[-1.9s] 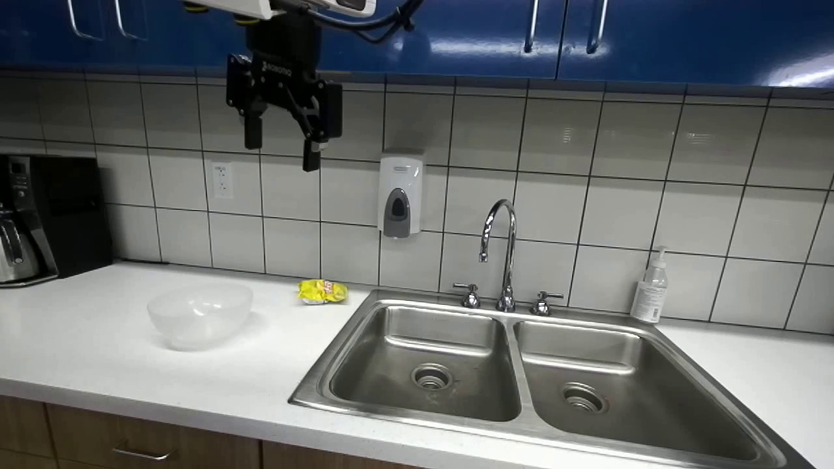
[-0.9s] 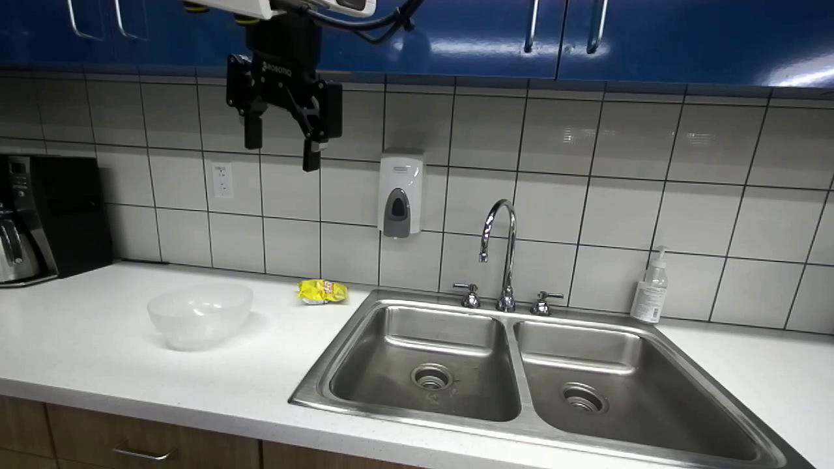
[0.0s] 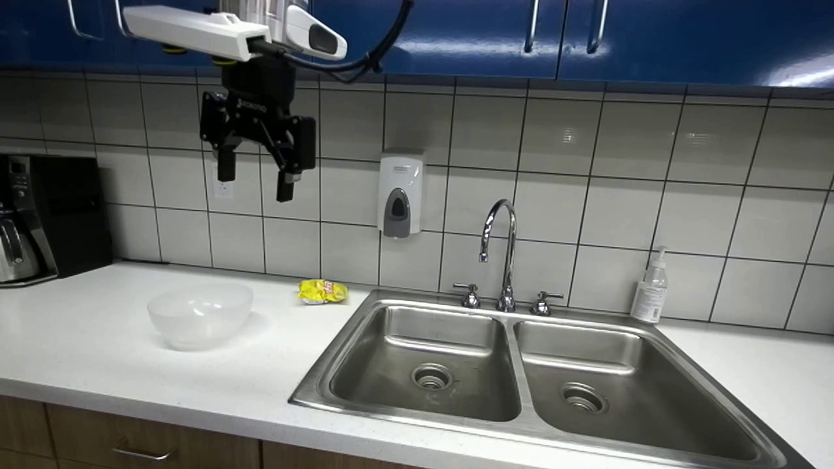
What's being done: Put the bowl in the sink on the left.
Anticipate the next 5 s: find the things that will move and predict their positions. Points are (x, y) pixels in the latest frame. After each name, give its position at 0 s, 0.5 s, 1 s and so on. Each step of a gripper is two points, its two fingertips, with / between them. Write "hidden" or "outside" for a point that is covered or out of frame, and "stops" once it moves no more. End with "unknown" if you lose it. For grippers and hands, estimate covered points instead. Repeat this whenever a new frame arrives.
gripper: (287, 200)/(231, 182) (252, 217)/(192, 203) (226, 230)/(166, 218) (205, 245)/(146, 238) (181, 259)/(123, 255) (155, 265)/(98, 266) (134, 272)/(79, 274) (133, 289)/(81, 291) (150, 290)/(103, 293) (171, 290)/(126, 293) (180, 297)/(137, 300)

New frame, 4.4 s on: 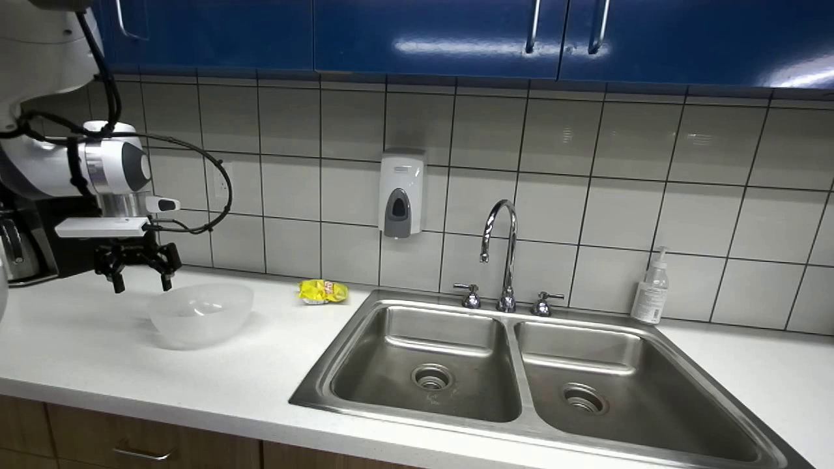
translucent plastic bowl: (199, 315) (199, 315) (199, 315) (199, 315) (199, 315) (199, 315) (201, 315) (214, 309) (216, 296) (217, 282) (218, 280)
gripper: (167, 288)/(122, 291) (179, 295)/(136, 298) (184, 303)/(141, 307) (183, 303)/(141, 307) (183, 304)/(141, 308) (182, 308)/(147, 311) (171, 311)/(161, 312) (176, 305)/(173, 306) (186, 296)/(184, 296) (181, 280)/(179, 280) (177, 279)/(175, 279)

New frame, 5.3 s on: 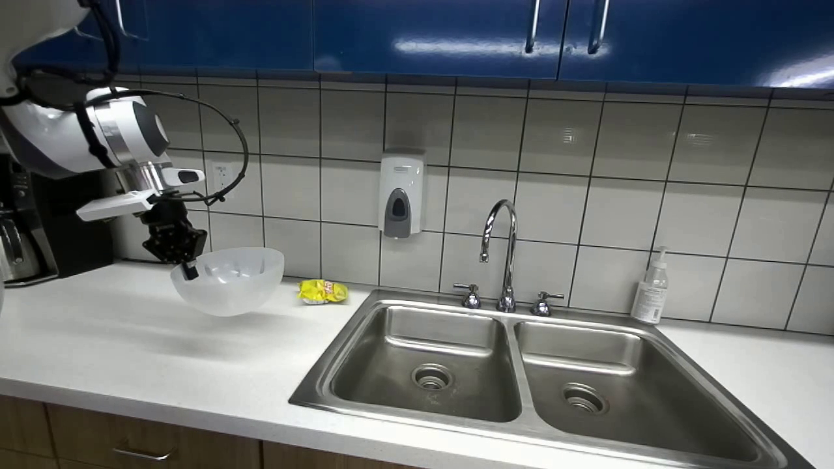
translucent plastic bowl: (228, 280) (261, 283) (302, 291) (329, 296) (359, 298) (398, 301) (418, 309) (428, 320) (431, 331) (433, 344) (434, 356)
gripper: (193, 278)/(191, 278) (228, 278)/(226, 278) (270, 284)/(268, 284) (294, 289)/(292, 289) (323, 291)/(321, 291) (362, 295)/(360, 295) (382, 304)/(380, 304) (391, 315)/(389, 315) (393, 326)/(392, 326) (395, 338)/(393, 338) (397, 352)/(395, 352)

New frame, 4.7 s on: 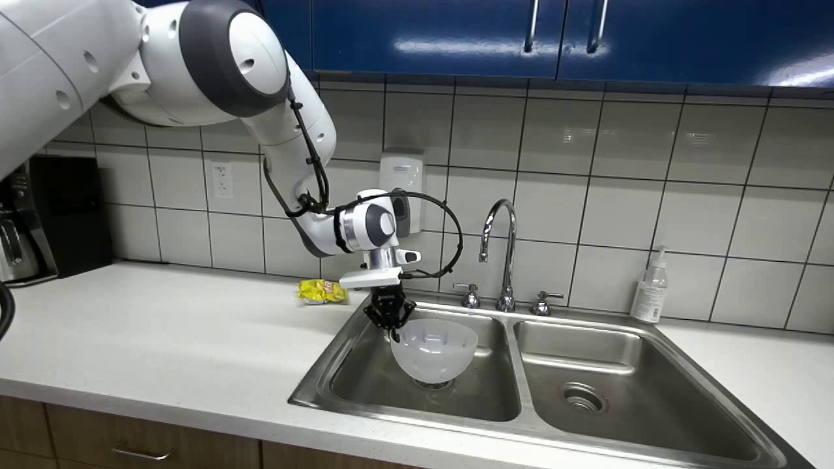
translucent plastic bowl: (434, 350) (434, 361) (435, 366) (437, 371) (438, 378) stops
gripper: (396, 345)/(394, 345) (396, 355)/(395, 355) (395, 358)/(393, 358) (401, 363)/(399, 363) (404, 366)/(400, 366) (414, 361)/(392, 360) (422, 346)/(390, 345) (429, 325)/(397, 324) (426, 317)/(392, 316) (406, 327)/(370, 323) (371, 337)/(333, 331)

